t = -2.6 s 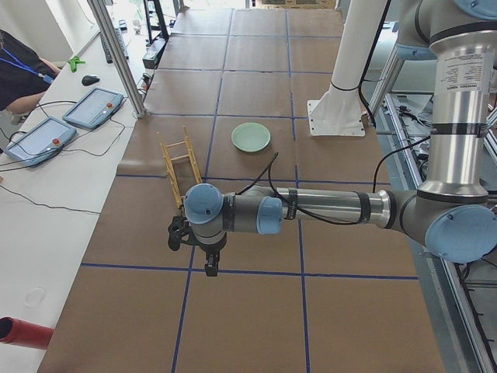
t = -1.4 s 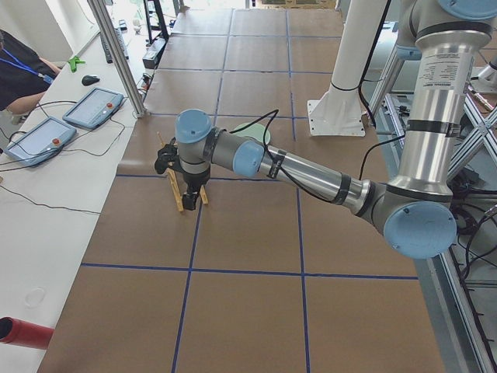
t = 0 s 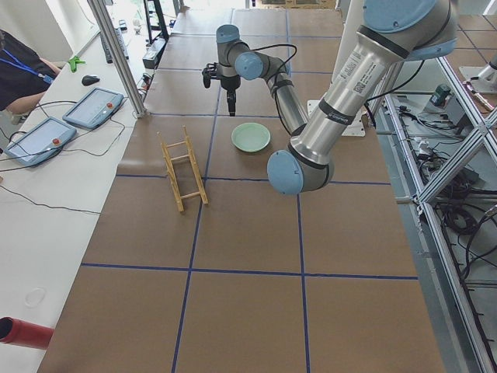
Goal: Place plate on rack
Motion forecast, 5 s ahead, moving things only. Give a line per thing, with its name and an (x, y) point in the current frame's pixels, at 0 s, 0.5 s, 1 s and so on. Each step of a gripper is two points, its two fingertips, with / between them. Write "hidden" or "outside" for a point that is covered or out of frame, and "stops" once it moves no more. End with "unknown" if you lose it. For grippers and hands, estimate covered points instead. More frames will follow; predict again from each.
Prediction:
light green plate: (251, 137) (251, 137) (251, 137) (251, 137) (251, 137) (252, 137) (252, 137) (253, 137) (255, 135) (245, 124) (226, 110)
robot's left gripper: (232, 117)/(232, 102) (246, 118)/(243, 107) (250, 125)/(247, 115) (254, 129)/(251, 119) (253, 129)/(252, 121) (252, 130)/(251, 122) (252, 130)/(251, 123) (252, 127)/(251, 126) (253, 123)/(253, 123) (253, 113)/(253, 113) (230, 95)/(230, 95)

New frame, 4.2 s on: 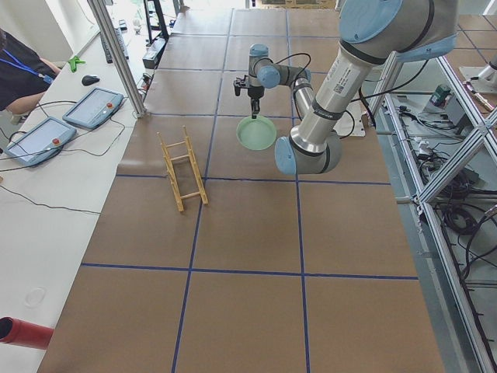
light green plate: (256, 132) (238, 118) (219, 104) (203, 96) (195, 101) (187, 107) (181, 110) (178, 110) (175, 110) (170, 113) (166, 116)
robot's left gripper: (254, 119)/(254, 119) (247, 108)/(247, 108) (221, 87)/(221, 86) (201, 73)/(201, 72) (192, 80)/(192, 79) (185, 83)/(185, 82) (180, 84)/(180, 84) (178, 84)/(178, 83) (176, 90)/(176, 89) (171, 94)/(171, 93) (165, 97)/(165, 97)

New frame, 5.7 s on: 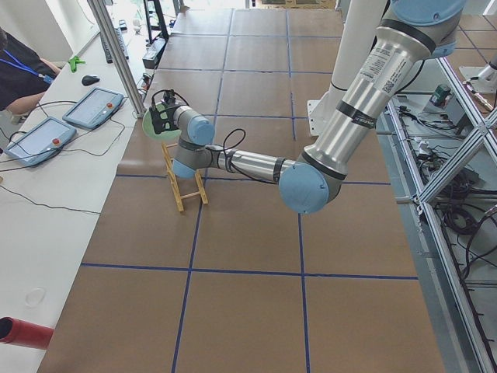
light green plate: (165, 122) (167, 126) (170, 130) (171, 132) stops
robot's left gripper: (164, 102)/(164, 101) (166, 107)/(166, 106) (170, 110)/(169, 110) (170, 114)/(170, 114) (169, 116)/(168, 114) (169, 124)/(166, 108) (170, 127)/(166, 106) (167, 134)/(170, 111) (164, 159)/(173, 136) (169, 181)/(183, 161) (174, 202)/(188, 181)

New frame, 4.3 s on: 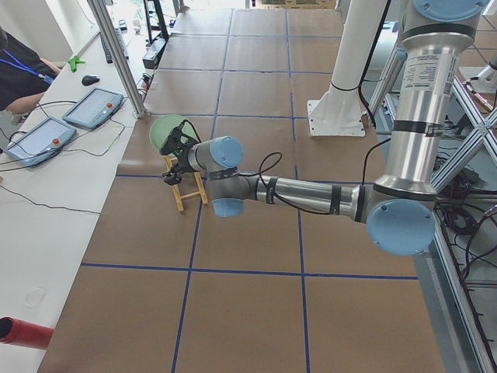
robot's left gripper: (165, 176)/(178, 154) (174, 194)/(188, 174) (172, 213)/(186, 191) (181, 228)/(190, 205) (204, 255)/(211, 229) (216, 277)/(218, 247) (222, 283)/(223, 253) (224, 281)/(226, 251) (224, 274)/(227, 246) stops

